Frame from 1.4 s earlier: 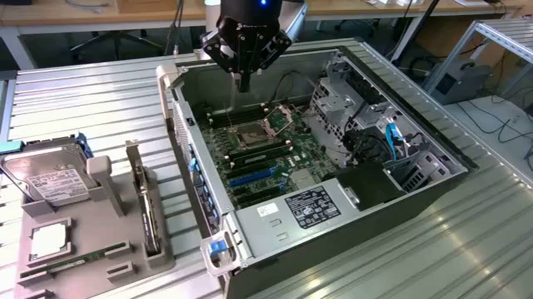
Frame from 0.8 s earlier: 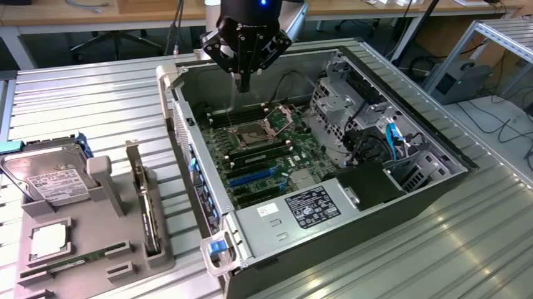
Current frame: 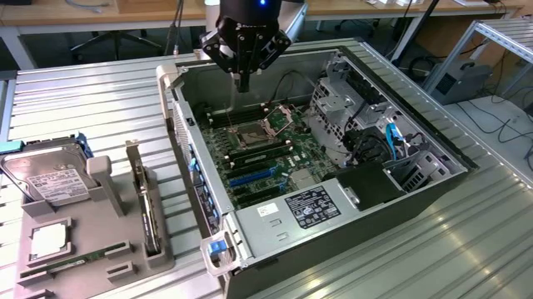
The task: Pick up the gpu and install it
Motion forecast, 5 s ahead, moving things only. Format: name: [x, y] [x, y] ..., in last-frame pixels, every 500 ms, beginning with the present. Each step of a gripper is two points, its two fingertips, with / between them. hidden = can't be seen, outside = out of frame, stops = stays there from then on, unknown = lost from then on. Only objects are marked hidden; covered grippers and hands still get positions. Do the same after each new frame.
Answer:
black two-finger gripper: [241, 91]/[247, 91] [232, 93]/[238, 93] [224, 94]/[230, 94] [216, 96]/[222, 96] [207, 97]/[213, 97] [200, 98]/[206, 98] [193, 100]/[199, 99] [181, 102]/[188, 101] [172, 103]/[179, 102] [163, 105]/[169, 104] [153, 106]/[160, 105]

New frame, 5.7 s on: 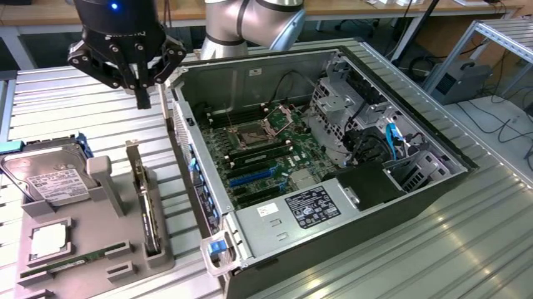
black two-finger gripper: [141, 109]/[147, 108] [129, 111]/[136, 110] [122, 112]/[129, 111] [120, 112]/[127, 112] [118, 113]/[126, 112] [117, 113]/[124, 113] [117, 116]/[124, 115] [117, 118]/[125, 117] [118, 120]/[125, 119] [118, 122]/[126, 121] [119, 127]/[127, 126]

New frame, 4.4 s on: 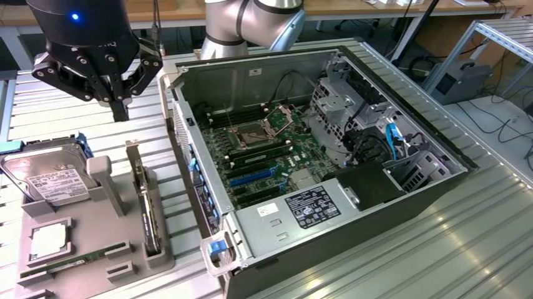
black two-finger gripper: [118, 121]/[126, 120] [119, 126]/[127, 125] [120, 130]/[127, 129] [120, 132]/[128, 131] [120, 136]/[129, 135] [122, 150]/[131, 149] [123, 161]/[132, 160] [121, 163]/[129, 162] [118, 164]/[127, 162] stops

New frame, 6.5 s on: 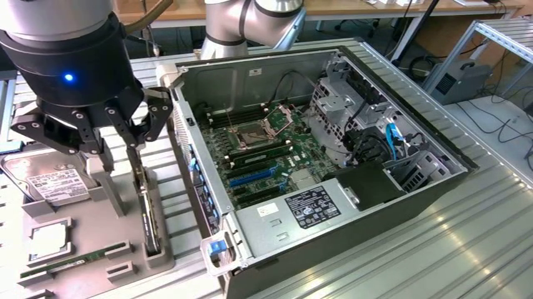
black two-finger gripper: [109, 169]/[137, 164] [111, 175]/[138, 169] [114, 180]/[139, 174] [117, 186]/[141, 181] [118, 189]/[142, 184] [119, 192]/[143, 187] [121, 195]/[144, 189] [123, 197]/[145, 192] [124, 200]/[146, 194] [125, 202]/[147, 197] [126, 204]/[148, 199]

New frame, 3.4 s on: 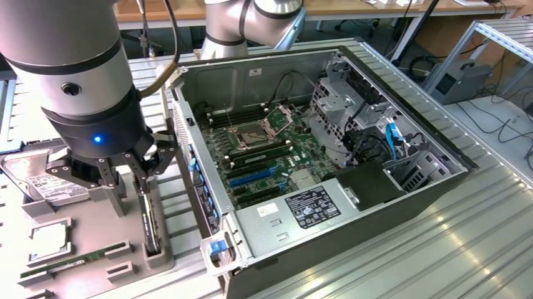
black two-finger gripper: [122, 197]/[145, 191] [124, 199]/[146, 194] [125, 201]/[147, 196] [126, 204]/[148, 199] [127, 206]/[149, 201] [130, 207]/[151, 202] [132, 208]/[153, 204] [133, 211]/[154, 207] [134, 213]/[155, 209] [135, 216]/[156, 211] [136, 218]/[156, 213]

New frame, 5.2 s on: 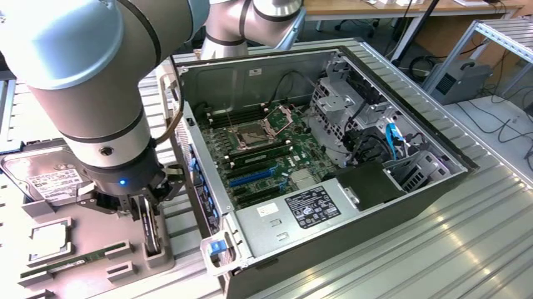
graphics card with metal bracket: [145, 202] [145, 202] [145, 202] [145, 202] [145, 202] [145, 202] [145, 202] [145, 202] [145, 202] [142, 196] [136, 183]
black two-finger gripper: [137, 218]/[157, 213] [137, 219]/[157, 214] [138, 219]/[157, 215] [138, 220]/[157, 216] [139, 220]/[157, 216] [140, 220]/[155, 216] [142, 219]/[154, 216] [143, 219]/[152, 217] [144, 218]/[151, 216] [141, 211]/[148, 209] [134, 197]/[142, 195]

